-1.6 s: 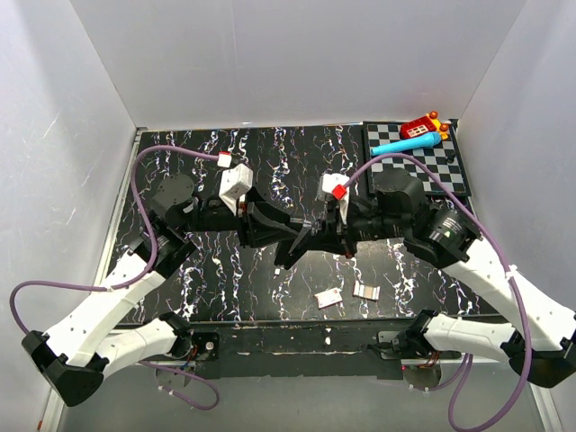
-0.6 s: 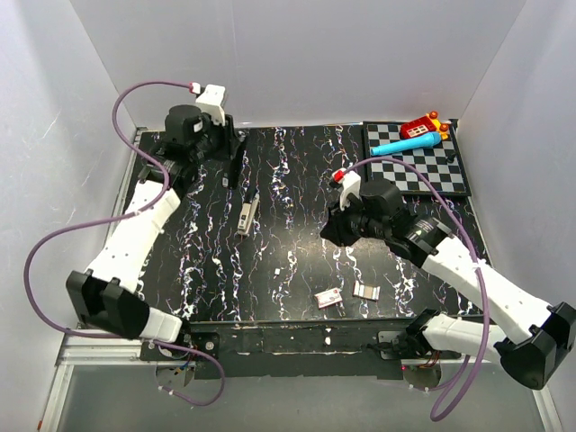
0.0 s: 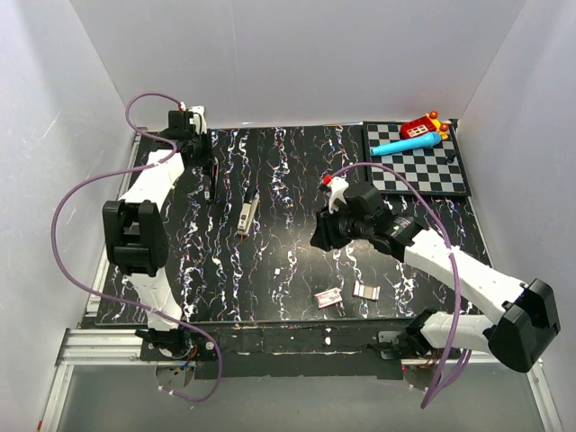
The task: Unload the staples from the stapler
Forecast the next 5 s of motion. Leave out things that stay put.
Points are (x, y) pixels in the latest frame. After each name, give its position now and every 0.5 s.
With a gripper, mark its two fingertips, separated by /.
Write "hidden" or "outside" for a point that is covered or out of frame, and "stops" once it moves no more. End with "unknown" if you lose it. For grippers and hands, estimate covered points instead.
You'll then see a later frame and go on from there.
black stapler: (212, 180) (211, 186) (210, 192) stops
beige and black stapler: (248, 212) (248, 212) (248, 212) (248, 212) (248, 212) (248, 212) (248, 212) (247, 212) (247, 211) (260, 207) (271, 216)
robot's left gripper: (206, 161)/(213, 160) (206, 173)/(213, 173) (200, 171)/(218, 170) (207, 152)/(229, 151) (236, 163)/(260, 167) (237, 179)/(261, 183) (239, 190)/(261, 194) (243, 196)/(260, 199) (247, 196)/(254, 197) (261, 188)/(268, 190) (276, 197)/(280, 200)
robot's right gripper: (310, 242)/(318, 238) (304, 246)/(312, 241) (303, 247)/(312, 242) (304, 247)/(313, 242) (307, 246)/(317, 240) (308, 249)/(318, 244) (307, 252)/(317, 246) (306, 253)/(316, 248) (306, 253)/(315, 248) (310, 251)/(320, 245) (313, 235)/(321, 225)

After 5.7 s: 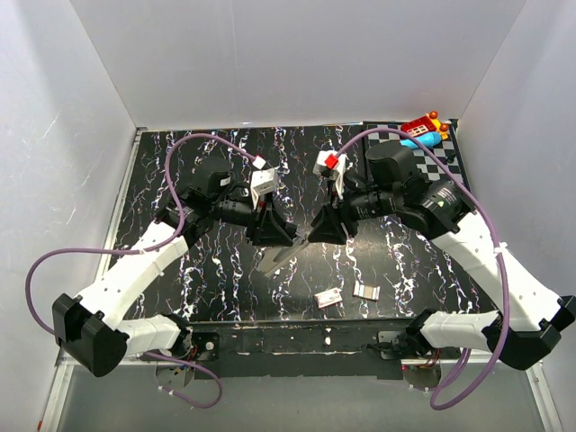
beige and black stapler: (281, 251) (280, 256) (279, 260) (277, 262) (274, 262) (274, 259) (277, 255) (280, 251) (277, 240) (274, 239) (270, 239)
robot's left gripper: (293, 235)/(293, 242) (293, 241)/(292, 249) (293, 244)/(292, 252) (292, 248)/(291, 255) (290, 247)/(289, 255) (292, 240)/(291, 249) (293, 238)/(292, 247) (292, 233)/(293, 241) (288, 219)/(290, 226) (282, 214)/(286, 222) (277, 211)/(282, 217)
robot's right gripper: (307, 239)/(310, 226) (301, 247)/(303, 234) (293, 248)/(294, 236) (295, 256)/(295, 252) (301, 266)/(301, 262) (300, 264)/(301, 257) (303, 251)/(305, 240) (304, 234)/(305, 230) (291, 212)/(291, 212) (287, 211)/(287, 211) (286, 214)/(286, 214)

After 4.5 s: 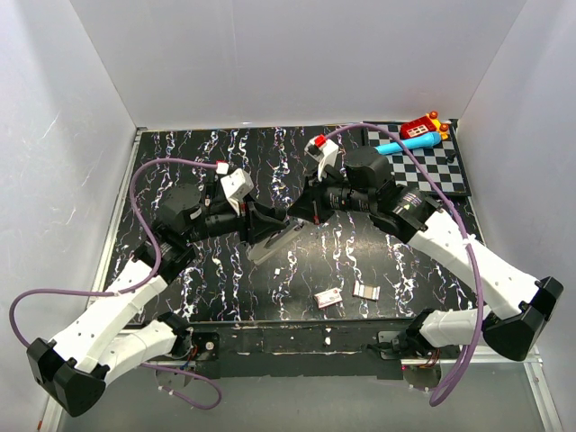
beige and black stapler: (274, 239) (270, 239) (267, 238) (264, 233) (261, 225) (258, 228) (259, 223) (260, 219) (253, 211) (251, 205) (248, 206)
robot's left gripper: (282, 214)/(285, 222) (277, 210)/(282, 217) (275, 206)/(280, 212) (269, 192)/(276, 196) (265, 174)/(273, 177) (269, 171)/(276, 172) (272, 163)/(280, 164) (266, 157)/(273, 160) (251, 155)/(259, 158) (247, 155)/(255, 158) (242, 157)/(250, 160)
robot's right gripper: (287, 211)/(287, 211) (286, 215)/(286, 215) (274, 229)/(274, 229) (274, 234)/(274, 234) (268, 239)/(268, 239) (259, 241)/(259, 241) (259, 243)/(259, 243) (268, 235)/(268, 235) (289, 234)/(289, 234) (284, 251)/(284, 251) (261, 255)/(261, 255)

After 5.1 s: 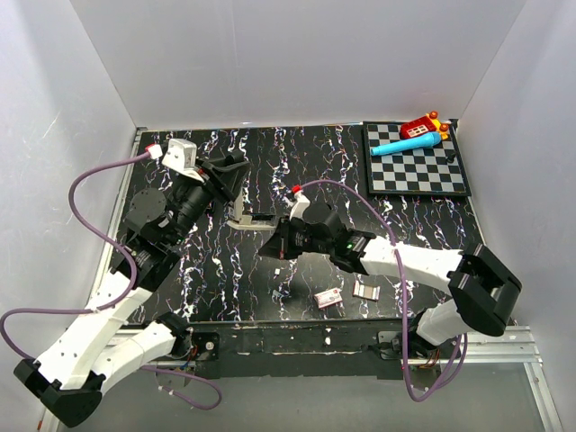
beige and black stapler: (247, 207) (244, 209) (246, 206) (254, 213) (267, 233) (273, 248) (278, 245) (285, 241) (294, 244) (291, 222) (282, 191)
robot's left gripper: (239, 157)/(247, 160) (234, 164)/(242, 167) (243, 179)/(251, 183) (252, 187)/(259, 191) (274, 211)/(278, 219) (285, 231)/(285, 241) (291, 227)/(290, 237) (296, 228)/(294, 238) (301, 231)/(300, 240) (299, 213)/(302, 221) (284, 175)/(291, 179)
robot's right gripper: (259, 251)/(259, 251) (259, 238)/(259, 238) (266, 219)/(266, 219) (280, 215)/(280, 215) (297, 232)/(297, 232) (297, 250)/(297, 250) (286, 248)/(286, 248) (286, 250)/(286, 250) (297, 249)/(297, 249) (315, 235)/(315, 235) (326, 235)/(326, 235)

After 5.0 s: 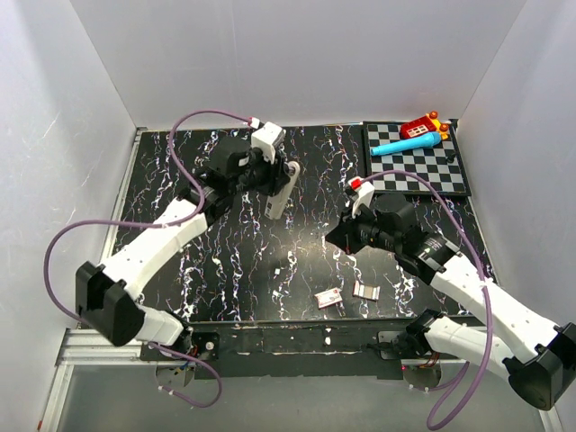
beige and black stapler: (282, 189) (258, 174) (237, 195) stops
robot's left gripper: (281, 173)/(288, 177) (255, 158)/(263, 159) (234, 180)/(241, 180) (229, 181)/(240, 182) (228, 172)/(247, 173) (226, 151)/(255, 153) (229, 172)/(254, 168) (243, 187)/(269, 190) (226, 209)/(255, 211) (200, 217)/(232, 214) (188, 215)/(222, 211)
robot's right gripper: (326, 236)/(326, 236) (321, 248)/(321, 248) (318, 250)/(318, 250) (313, 252)/(314, 252) (314, 252)/(317, 251) (321, 240)/(333, 236) (332, 227)/(361, 223) (328, 238)/(353, 234) (302, 273)/(322, 264) (281, 295)/(293, 279) (273, 300)/(283, 285)

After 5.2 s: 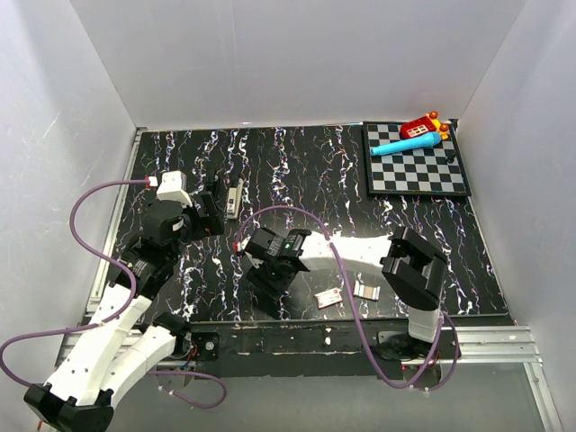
robot's right gripper: (272, 299)/(282, 285) (272, 300)/(281, 289) (272, 299)/(279, 291) (272, 297)/(276, 291) (274, 294)/(276, 292) (283, 279)/(286, 277) (334, 275)/(337, 273) (355, 282)/(359, 282) (368, 287)/(371, 287) stops

